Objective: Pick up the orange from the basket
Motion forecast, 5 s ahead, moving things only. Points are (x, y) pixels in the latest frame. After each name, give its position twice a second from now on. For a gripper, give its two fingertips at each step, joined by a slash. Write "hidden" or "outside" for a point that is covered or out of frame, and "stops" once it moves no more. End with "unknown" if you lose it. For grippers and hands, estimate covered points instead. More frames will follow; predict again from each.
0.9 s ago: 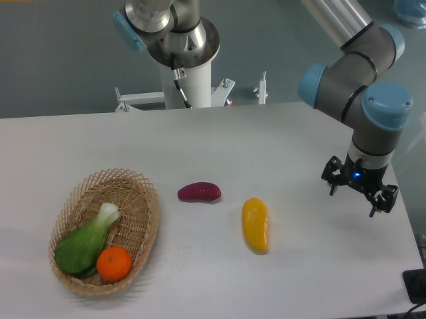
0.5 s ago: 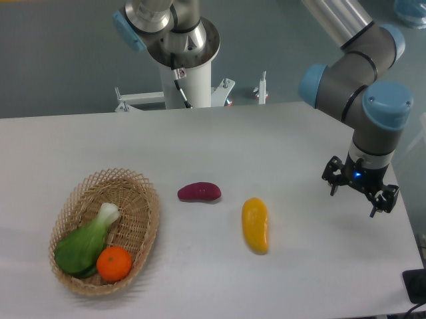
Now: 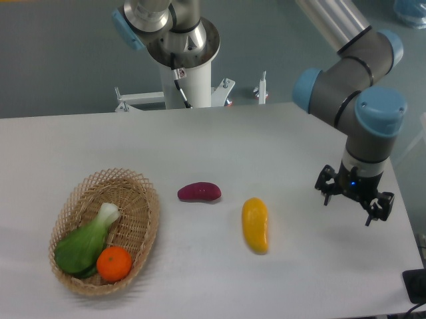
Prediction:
orange: (114, 264) (114, 264) (114, 264) (114, 264) (114, 264) (114, 264) (114, 264) (114, 264) (116, 264) (106, 255) (171, 243)
gripper: (367, 220)/(330, 202) (333, 238)/(292, 225) (269, 251)/(227, 249) (200, 255)/(157, 258) (154, 249)/(111, 254) (133, 244)/(92, 249) (134, 248)/(94, 255) (134, 255)/(95, 264) (129, 263)/(105, 270) (116, 255)/(92, 260) (167, 247)/(144, 252)

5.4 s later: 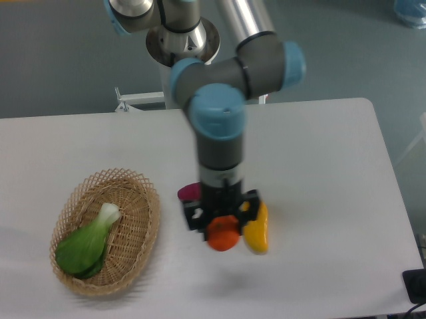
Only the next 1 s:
orange: (222, 234) (284, 214) (307, 206)
gripper: (237, 232)/(214, 236) (292, 217)/(269, 217) (317, 211)/(294, 206)

